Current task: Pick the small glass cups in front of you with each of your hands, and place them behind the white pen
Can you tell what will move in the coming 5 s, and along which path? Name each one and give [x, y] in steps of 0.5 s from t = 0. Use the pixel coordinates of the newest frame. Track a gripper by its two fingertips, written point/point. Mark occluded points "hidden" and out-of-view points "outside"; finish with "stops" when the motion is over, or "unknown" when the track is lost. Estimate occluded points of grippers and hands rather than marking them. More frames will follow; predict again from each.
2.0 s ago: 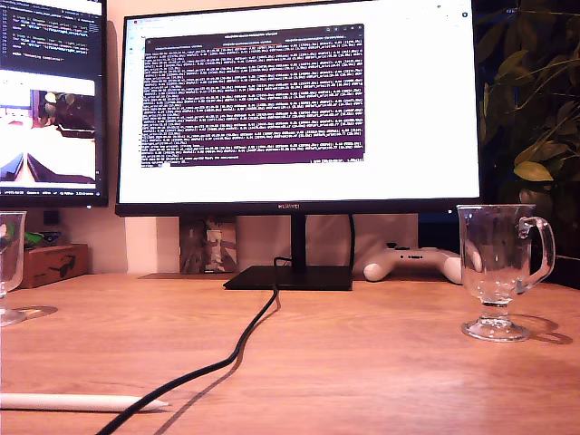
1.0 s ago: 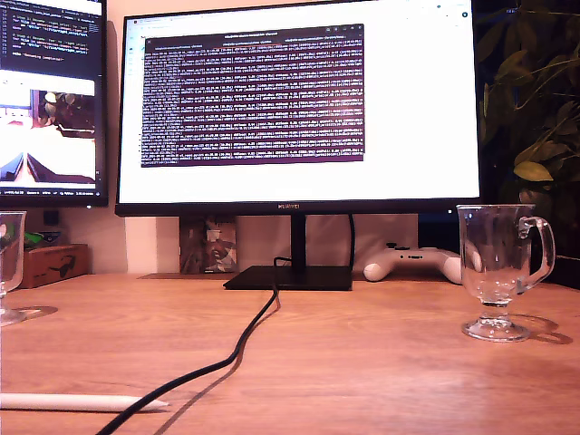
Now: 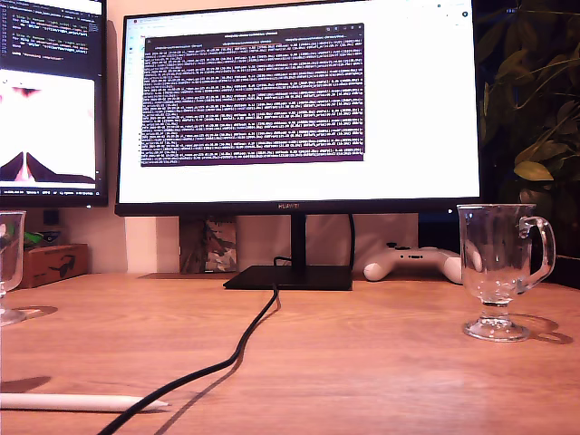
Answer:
clear glass cup with handle: [503, 270] [503, 270] [503, 269] [503, 268] [496, 266] [492, 264] [489, 261] [488, 262] [486, 259] [471, 266] [416, 261]
clear glass cup with handle: [7, 266] [7, 266] [7, 266] [7, 266] [7, 266] [7, 266] [7, 266] [7, 266] [8, 264] [5, 265] [12, 243]
right gripper: outside outside outside [517, 247]/[536, 251] [513, 245]/[525, 247] [510, 243]/[522, 246] [507, 241]/[518, 244] [507, 242]/[518, 245] [503, 240]/[515, 243] [490, 246]/[502, 248] [437, 237]/[449, 239]

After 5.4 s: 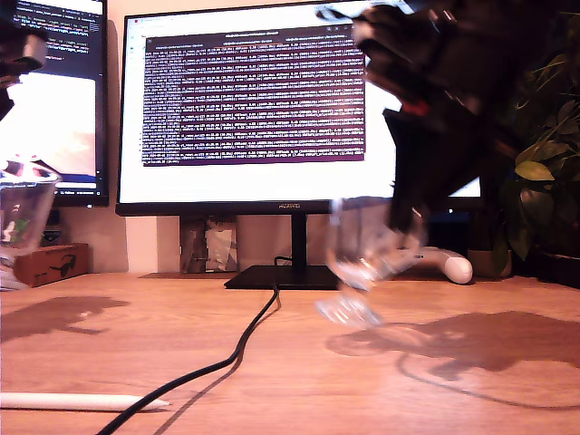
clear glass cup with handle: [372, 257] [296, 174] [231, 199] [186, 227] [172, 244] [161, 275] [160, 287] [152, 291] [140, 292] stops
clear glass cup with handle: [18, 227] [23, 223] [40, 222] [47, 239] [46, 254] [45, 273] [47, 274] [46, 274] [43, 286] [44, 291] [45, 292]
right gripper: [394, 229]/[406, 232] [322, 159]/[335, 163] [261, 182]/[275, 184] [217, 209]/[232, 209] [200, 224]/[215, 226] [186, 256]/[202, 259] [185, 268]/[201, 271] [170, 252]/[204, 246] [168, 213]/[200, 216] [164, 180]/[194, 189] [189, 169]/[209, 176]
left gripper: outside outside [6, 200]/[0, 205] [5, 209]/[0, 213] [4, 223]/[0, 227] outside [5, 241]/[0, 247] [4, 243]/[0, 247] outside outside [4, 266]/[0, 270]

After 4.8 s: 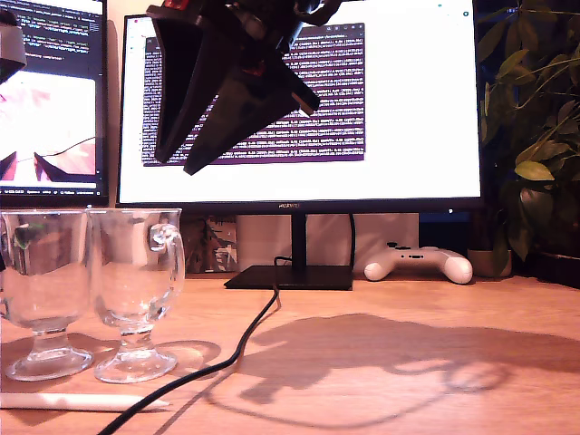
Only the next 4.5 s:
right gripper: [160, 161]/[189, 173] [233, 179]/[237, 180] [344, 172]/[349, 173] [447, 164]/[453, 165] outside outside outside outside outside outside

